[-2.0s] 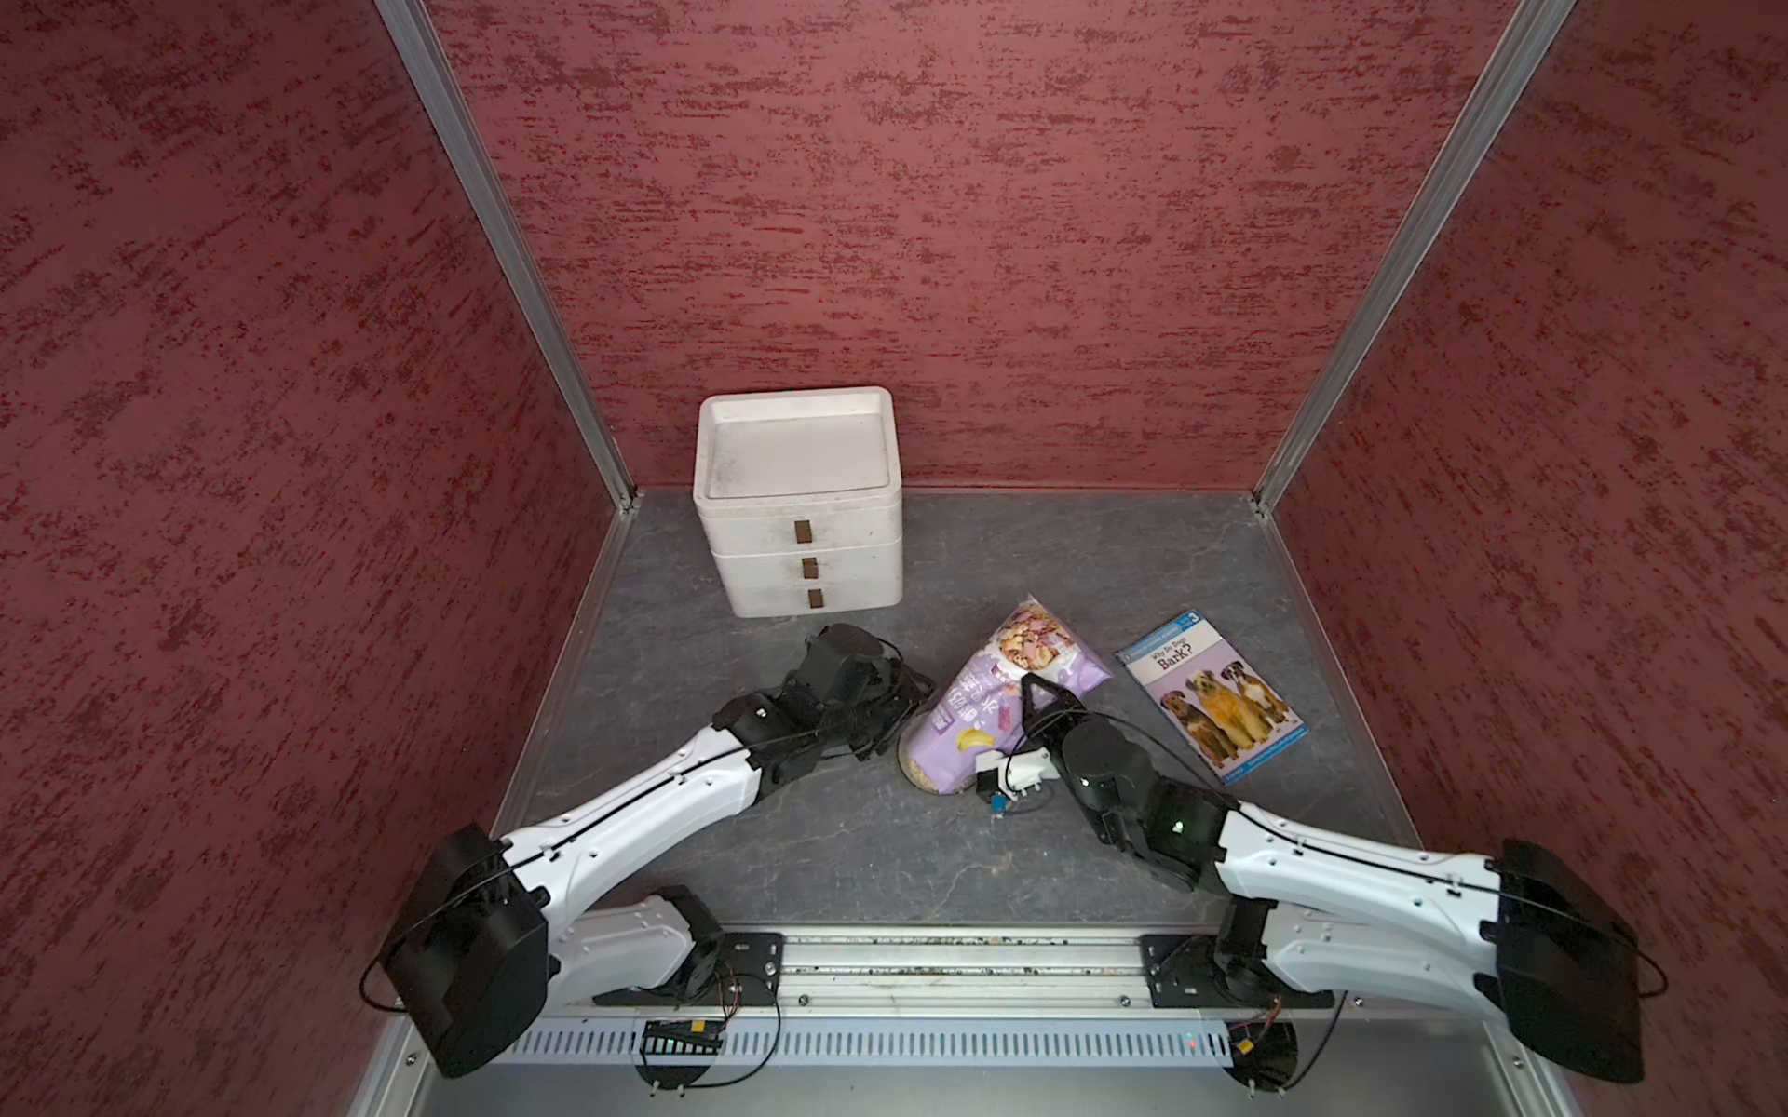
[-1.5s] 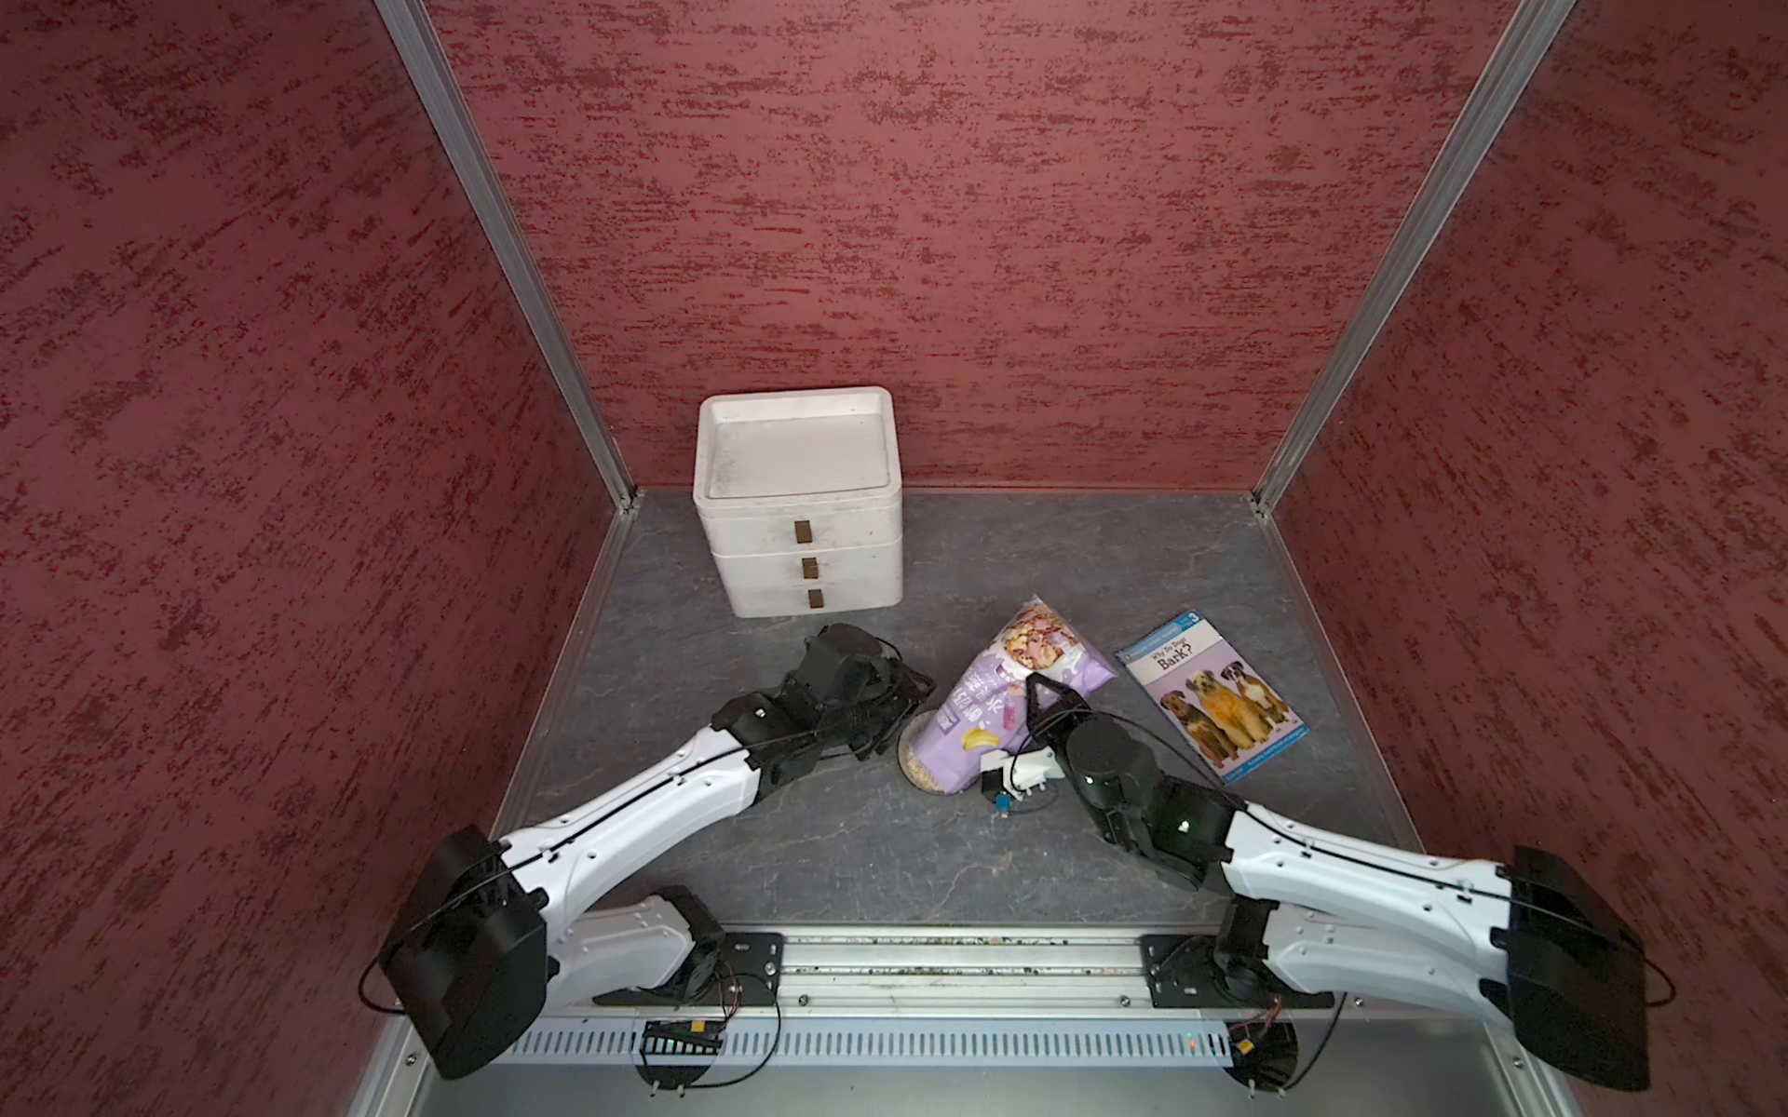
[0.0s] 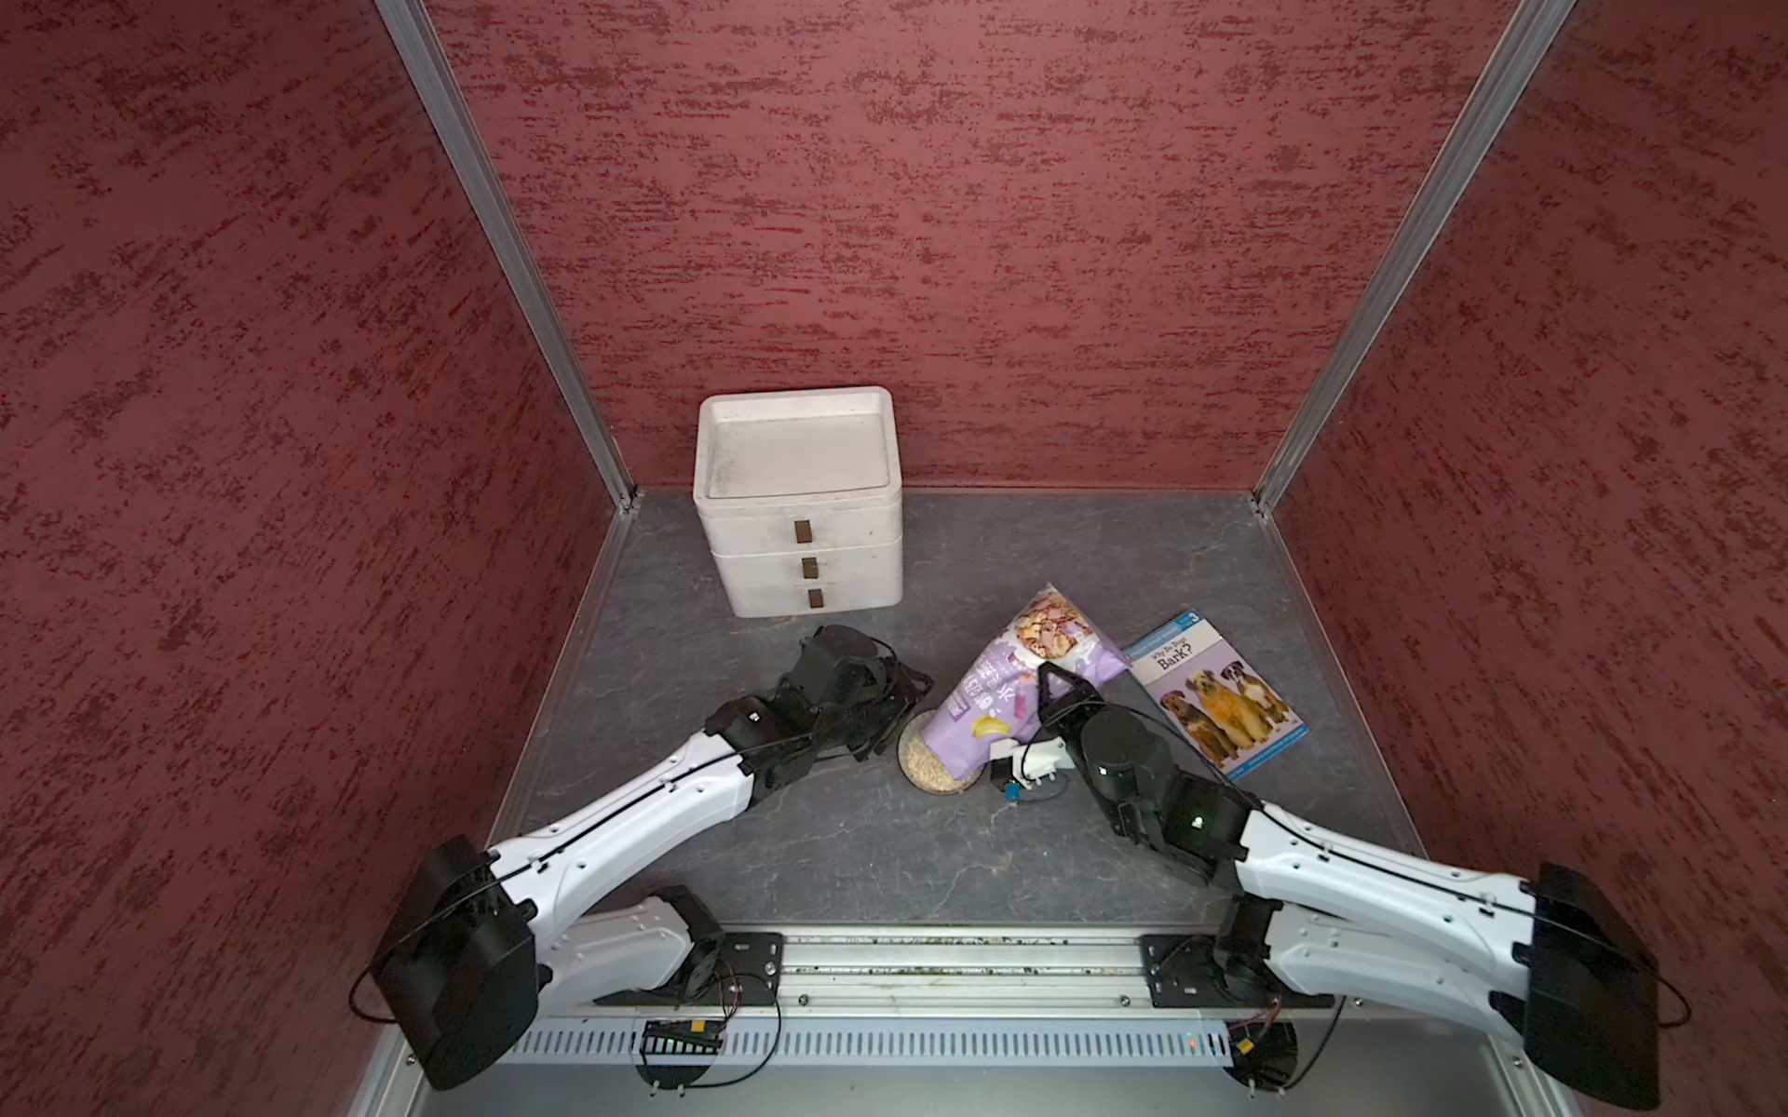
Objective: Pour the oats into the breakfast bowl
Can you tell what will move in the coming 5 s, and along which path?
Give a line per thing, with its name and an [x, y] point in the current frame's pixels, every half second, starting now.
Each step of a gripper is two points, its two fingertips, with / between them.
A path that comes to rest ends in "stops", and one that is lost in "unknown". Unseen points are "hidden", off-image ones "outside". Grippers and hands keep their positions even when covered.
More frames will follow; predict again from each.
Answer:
purple oats bag: [1023, 684] [1019, 685] [1015, 687] [1016, 687] [1026, 689] [1021, 694] [1021, 695] [1022, 695] [1024, 703] [1037, 711] [1044, 719]
robot's right gripper: [1054, 677]/[1046, 666] [1050, 680]/[1041, 669] [1048, 680]/[1038, 670] [1049, 679]/[1040, 668] [1060, 679]/[1051, 668] [1050, 685]/[1041, 674] [1050, 685]/[1042, 674] [1052, 685]/[1044, 674] [1054, 697]/[1047, 684] [1066, 720]/[1064, 704] [1074, 738]/[1076, 720]

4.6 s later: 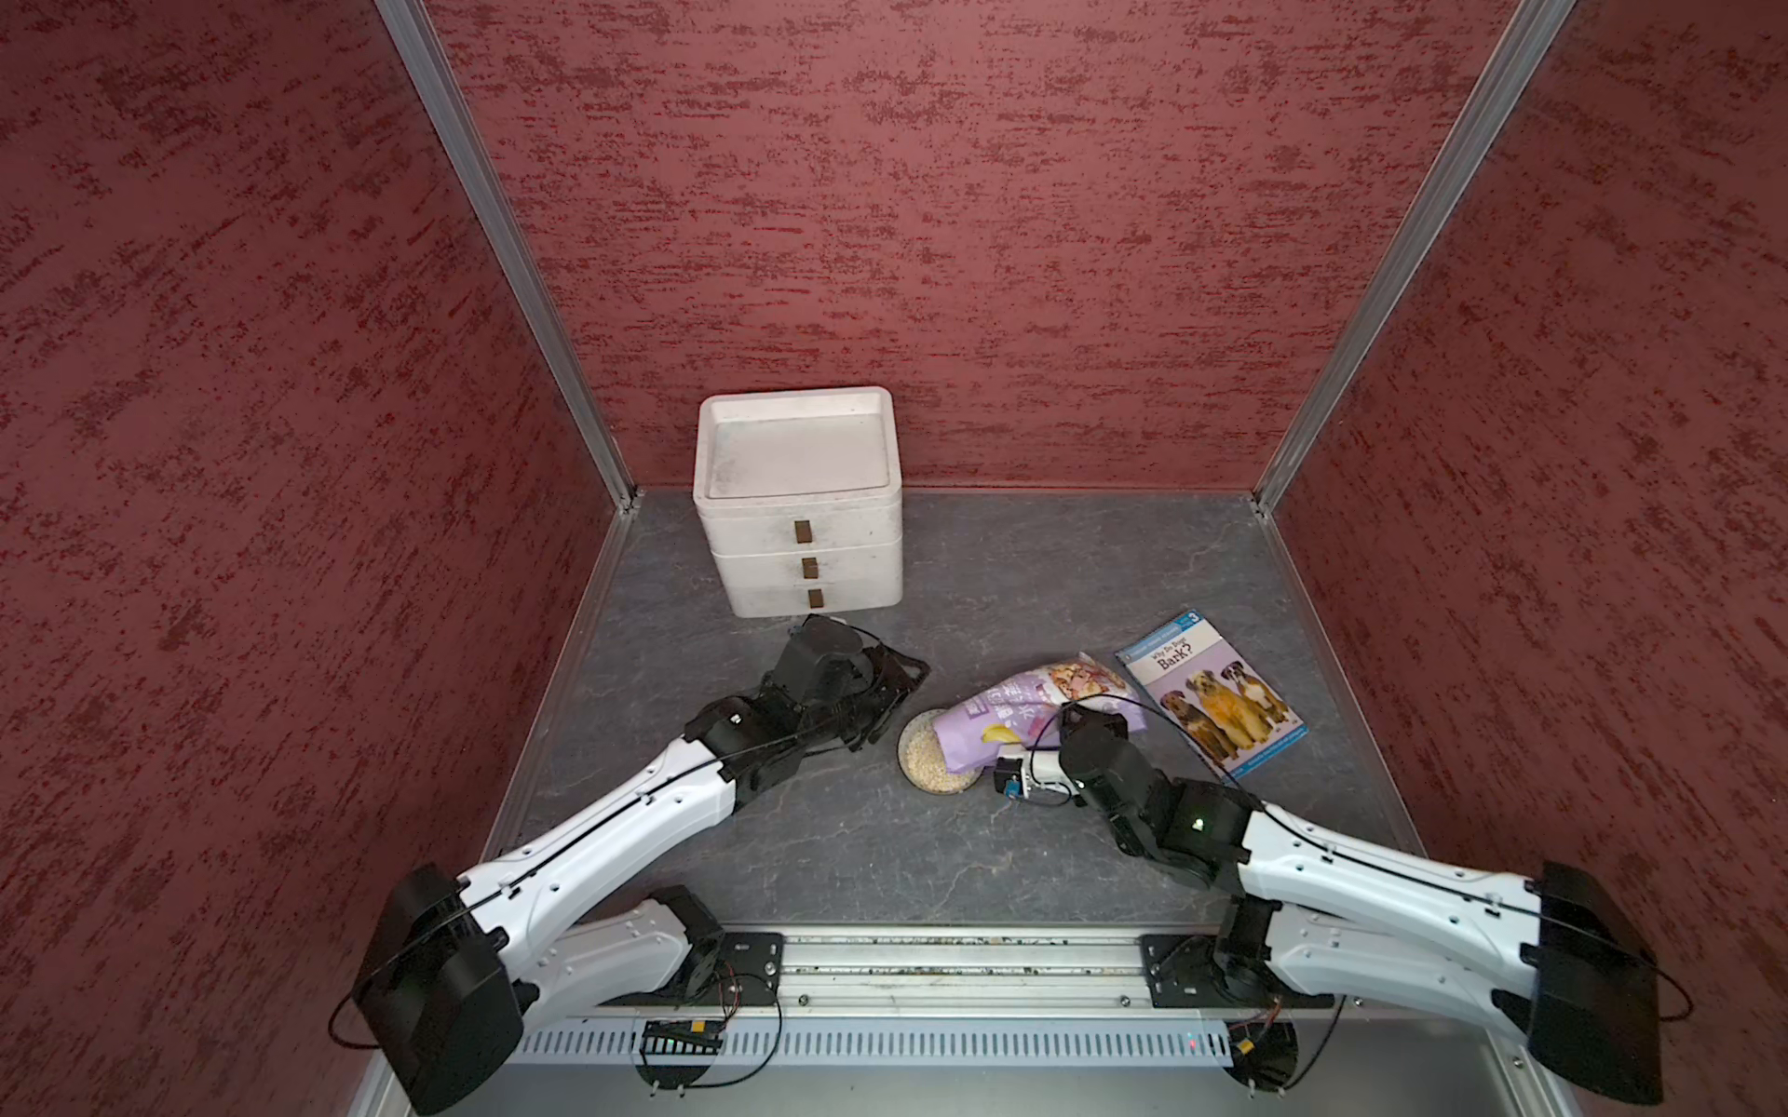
purple oats bag: [1039, 712] [1045, 720] [1030, 702] [1026, 669] [1017, 642] [977, 638] [932, 629] [907, 623] [883, 617] stops
robot's left gripper: [907, 696]/[927, 669] [894, 693]/[915, 665] [873, 671]/[895, 644] [860, 664]/[884, 638] [893, 667]/[919, 645] [869, 671]/[895, 648] [834, 658]/[863, 631] [824, 655]/[851, 628] [836, 680]/[861, 656] stops
robot's right gripper: [1069, 724]/[1067, 707] [1072, 740]/[1076, 722] [1057, 738]/[1067, 721] [1064, 700]/[1082, 691] [1023, 688]/[1039, 681] [994, 665]/[1007, 658] [947, 662]/[955, 652] [926, 640]/[934, 629] [900, 642]/[915, 617] [902, 635]/[922, 601] [896, 601]/[911, 560]

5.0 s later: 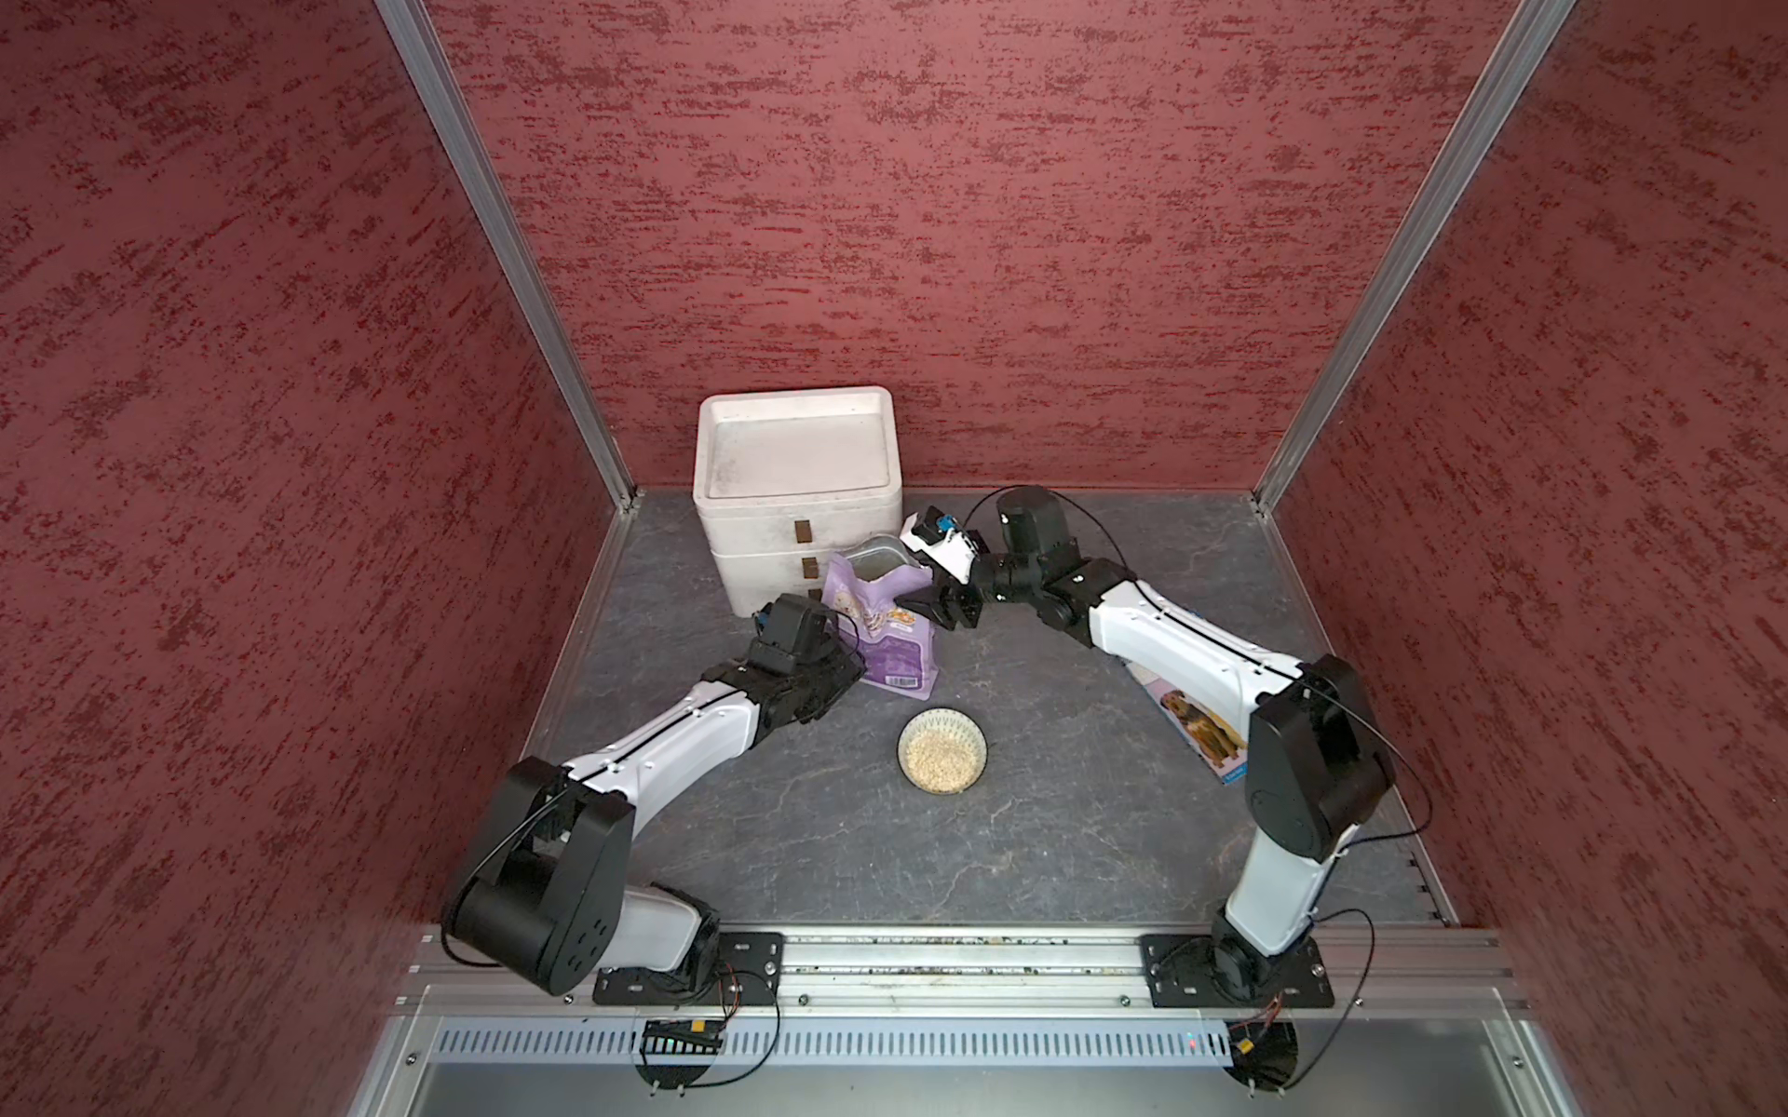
robot's right gripper: [896, 601]/[911, 560] [894, 588]/[895, 580] [907, 604]/[913, 584] [889, 615]/[902, 577] [887, 586]/[888, 584] [873, 615]/[895, 563] [854, 591]/[875, 544] [867, 572]/[868, 569] [861, 585]/[874, 555] [853, 560]/[854, 558] [849, 574]/[860, 552]

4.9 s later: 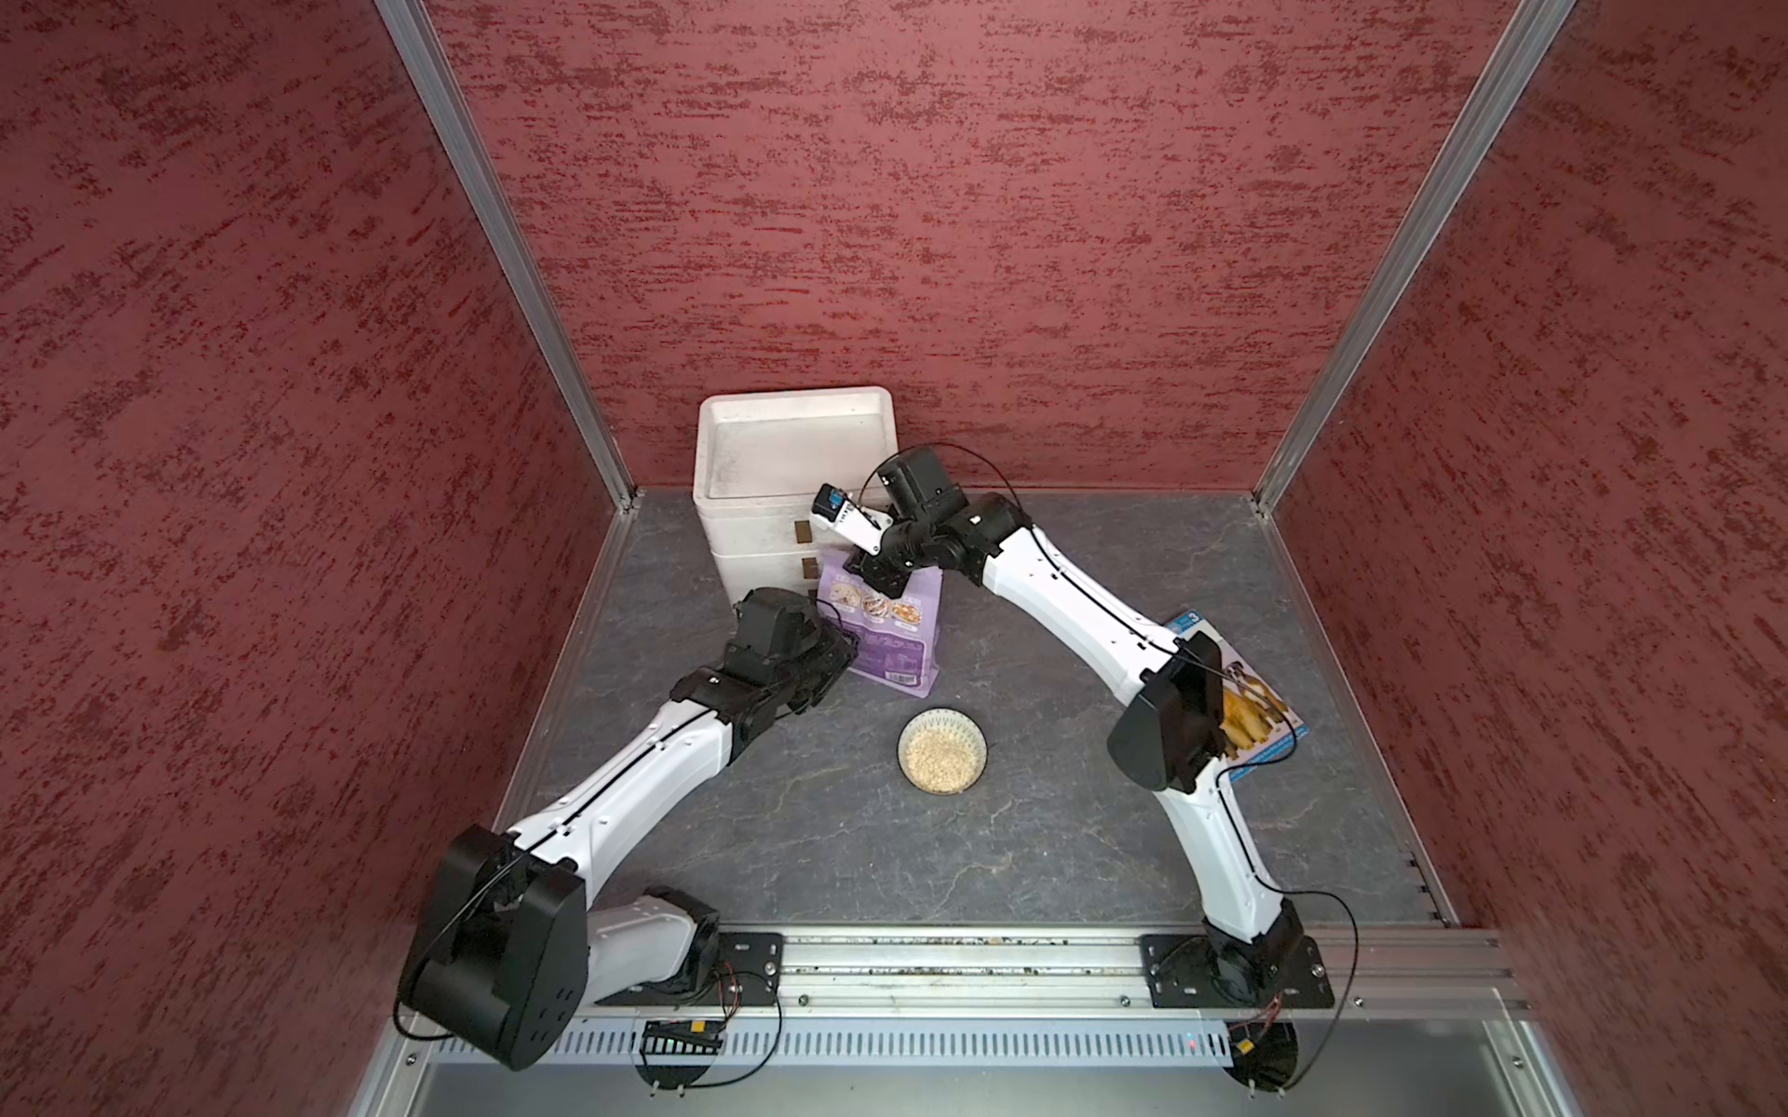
purple oats bag: [880, 620] [884, 617] [888, 615] [922, 608] [964, 601] [999, 606] [1006, 651] stops
robot's left gripper: [837, 662]/[857, 638] [835, 664]/[855, 640] [835, 664]/[855, 640] [835, 664]/[855, 640] [836, 665]/[856, 640] [848, 663]/[867, 639] [874, 669]/[894, 646] [886, 665]/[907, 643] stops
robot's right gripper: [849, 567]/[855, 555] [868, 574]/[878, 550] [895, 558]/[896, 556] [914, 551]/[916, 549] [941, 546]/[943, 544] [1007, 560]/[1010, 558] [1008, 610]/[1019, 605] [1015, 624]/[1038, 615] [1038, 641]/[1041, 639] [1007, 604]/[1008, 603] [1000, 585]/[1018, 579]

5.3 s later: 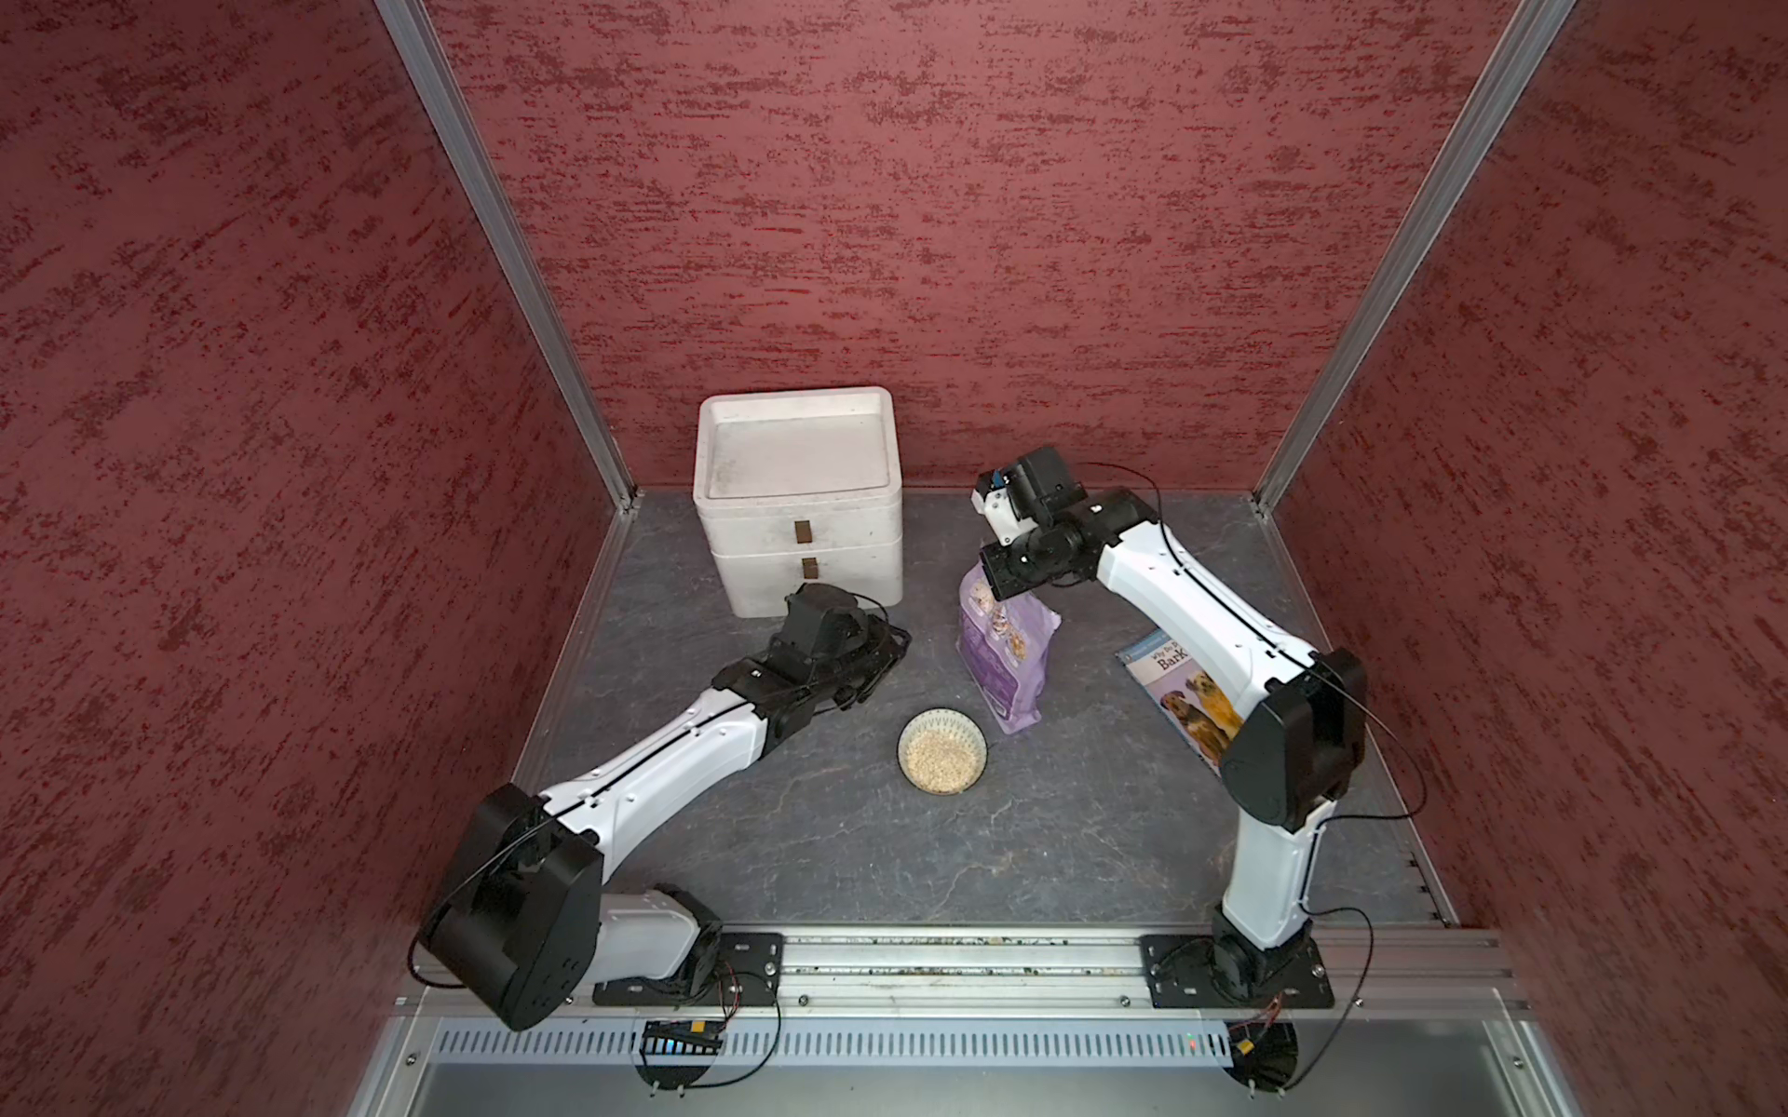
purple oats bag: [1006, 642] [1011, 649] [1017, 655] [1023, 662] [1028, 669] [1032, 673] [1036, 676] [1045, 686] stops
robot's right gripper: [996, 574]/[1000, 573] [997, 576]/[1019, 565] [1008, 592]/[1024, 583] [1024, 605]/[1028, 602] [1026, 609]/[1029, 607] [1029, 633]/[1044, 626] [1043, 639]/[1050, 636] [1056, 642]/[1059, 640] [1066, 663]/[1081, 658] [1061, 669]/[1089, 659] [1052, 634]/[1056, 633]

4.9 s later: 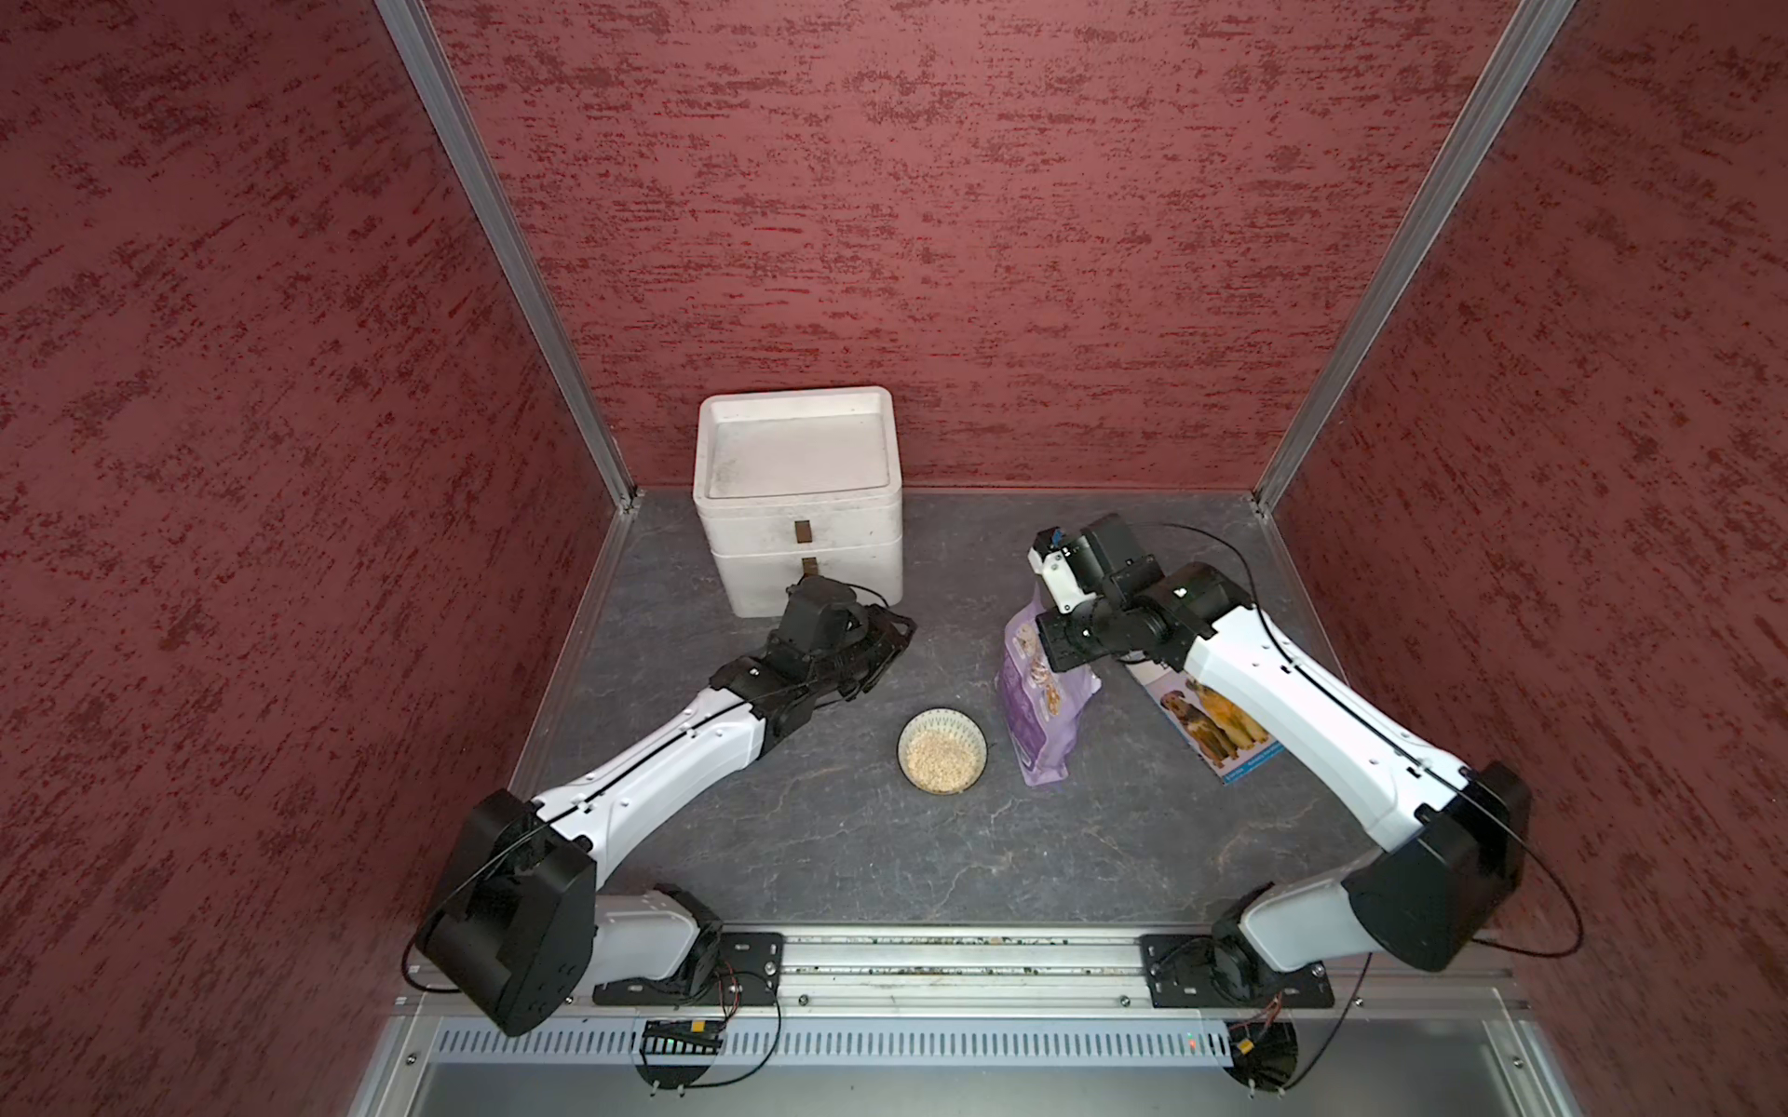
robot's right gripper: [1050, 636]/[1053, 635] [1035, 625]/[1045, 622] [1022, 615]/[1053, 602] [1028, 595]/[1031, 594] [1031, 604]/[1056, 597] [1049, 624]/[1060, 620] [1051, 633]/[1062, 629] [1054, 633]/[1058, 632] [1053, 652]/[1072, 643] [1078, 663]/[1082, 662] [1061, 637]/[1064, 637]

